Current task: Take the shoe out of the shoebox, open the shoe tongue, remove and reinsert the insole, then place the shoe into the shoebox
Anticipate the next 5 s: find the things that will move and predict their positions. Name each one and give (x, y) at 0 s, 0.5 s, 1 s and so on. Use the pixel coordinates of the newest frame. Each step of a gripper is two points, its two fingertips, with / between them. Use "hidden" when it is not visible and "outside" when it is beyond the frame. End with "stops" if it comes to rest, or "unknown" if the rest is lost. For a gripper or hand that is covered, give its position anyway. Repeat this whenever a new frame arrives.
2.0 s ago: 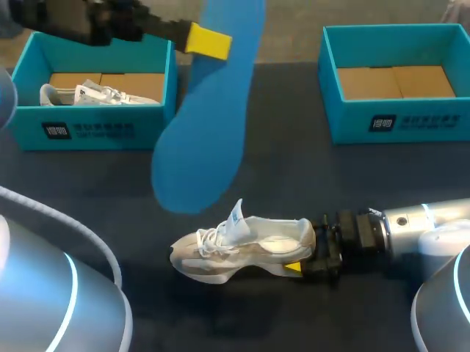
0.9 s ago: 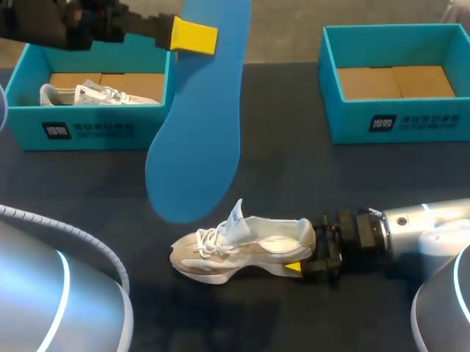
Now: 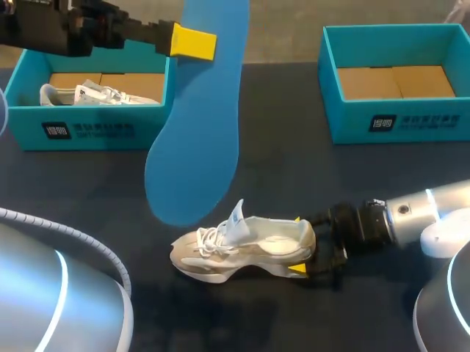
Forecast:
black insole with blue underside: (203, 109) (201, 116) (200, 121) stops
robot's left gripper: (213, 49)/(213, 49) (210, 54)/(209, 54) (209, 60)/(208, 60) stops
robot's right gripper: (289, 268)/(287, 233) (293, 267)/(289, 232) (294, 261)/(291, 227) (290, 256)/(290, 222) (282, 245)/(287, 213) (276, 239)/(284, 205) (279, 247)/(286, 212) (291, 246)/(297, 210) (286, 229)/(291, 194) (275, 237)/(282, 204) (281, 236)/(284, 220)

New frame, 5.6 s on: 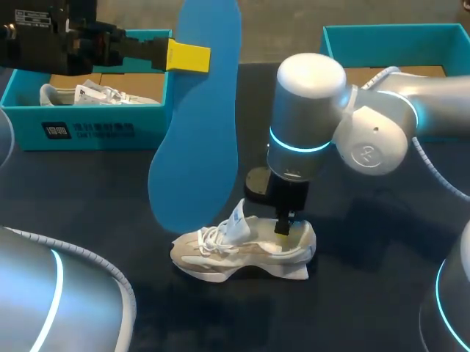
white and beige sneaker: (244, 247) (237, 240) (237, 225) (240, 220) (245, 215) (251, 211) (250, 216) (251, 222) stops
robot's right gripper: (281, 237)/(282, 231) (276, 229)/(276, 228) (277, 225)/(278, 223) (273, 230)/(274, 228) (278, 232)/(280, 232) (273, 239)/(275, 239) (272, 244)/(274, 244) (271, 249)/(274, 250) (266, 249)/(280, 252) (246, 228)/(285, 234) (254, 219)/(292, 222)

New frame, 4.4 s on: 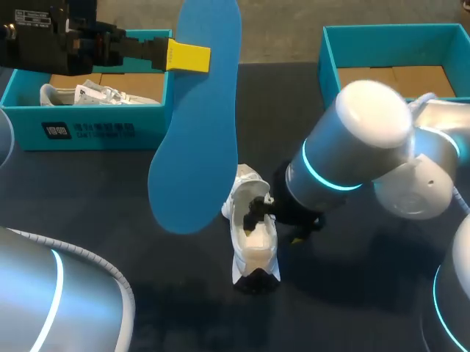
black insole with blue underside: (199, 122) (199, 123) (199, 123) (199, 120) (198, 115) (198, 110) (199, 84) (199, 61) (201, 70) (198, 72) (206, 78)
robot's left gripper: (208, 61)/(207, 61) (208, 61)/(207, 61) (208, 61)/(207, 61) (208, 61)/(207, 61) (208, 61)/(207, 61) (205, 54)/(204, 54) (198, 33)/(197, 34) (192, 33)/(192, 36) (200, 60)/(200, 63) (192, 62)/(192, 66) (207, 90)/(207, 92)
robot's right gripper: (250, 234)/(287, 239) (251, 219)/(290, 223) (255, 194)/(290, 202) (283, 169)/(307, 183) (301, 154)/(316, 172) (302, 153)/(316, 174) (302, 139)/(310, 163) stops

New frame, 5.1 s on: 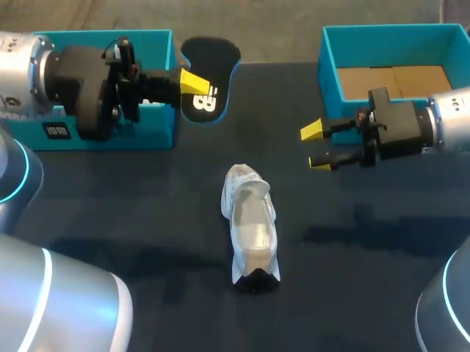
black insole with blue underside: (209, 79) (212, 85) (216, 91) (223, 105) (232, 117) (237, 122) (238, 121) (237, 122) (239, 126) stops
robot's left gripper: (207, 91)/(207, 93) (210, 95)/(210, 96) (217, 122)/(217, 122) (220, 123)/(220, 124) (233, 141)/(233, 142) (239, 144)/(239, 144) (239, 144)/(239, 144) (239, 143)/(239, 144) (241, 145)/(241, 146) (244, 150)/(244, 151) (243, 150)/(243, 151)
robot's right gripper: (302, 137)/(309, 162) (302, 138)/(309, 162) (302, 138)/(309, 162) (302, 138)/(309, 162) (302, 138)/(309, 162) (302, 137)/(309, 162) (290, 116)/(296, 146) (269, 106)/(274, 137) (258, 101)/(263, 133) (257, 103)/(262, 134) (248, 109)/(252, 131)

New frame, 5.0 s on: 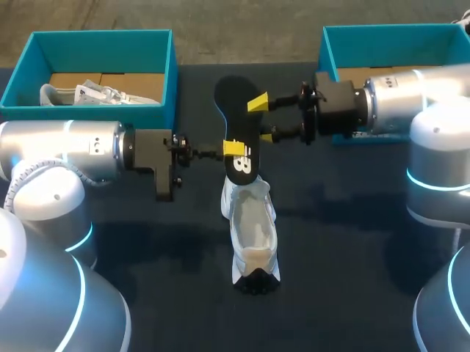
black insole with blue underside: (240, 128) (240, 129) (240, 130) (240, 130) (241, 128) (243, 131) (246, 138) (249, 145) stops
robot's left gripper: (243, 150)/(243, 151) (243, 150)/(243, 150) (243, 150)/(243, 150) (243, 150)/(243, 150) (243, 150)/(243, 151) (236, 144)/(234, 153) (205, 114)/(193, 131) (207, 107)/(185, 122) (241, 68)/(204, 86) (264, 59)/(217, 72) (280, 64)/(230, 67)
robot's right gripper: (248, 109)/(252, 131) (243, 109)/(246, 124) (244, 110)/(246, 121) (246, 113)/(247, 120) (247, 116)/(247, 117) (248, 120)/(249, 122) (255, 136)/(255, 138) stops

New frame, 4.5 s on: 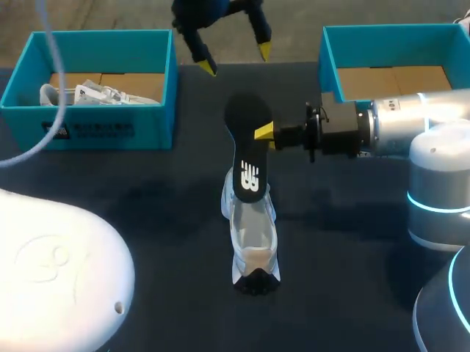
robot's left gripper: (264, 59)/(217, 72) (280, 64)/(230, 67) (284, 63)/(233, 62) (258, 74)/(207, 81) (237, 77)/(191, 93) (218, 81)/(183, 107) (208, 82)/(187, 116) (200, 99)/(190, 136) (212, 104)/(211, 140) (223, 102)/(221, 138) (227, 105)/(225, 141)

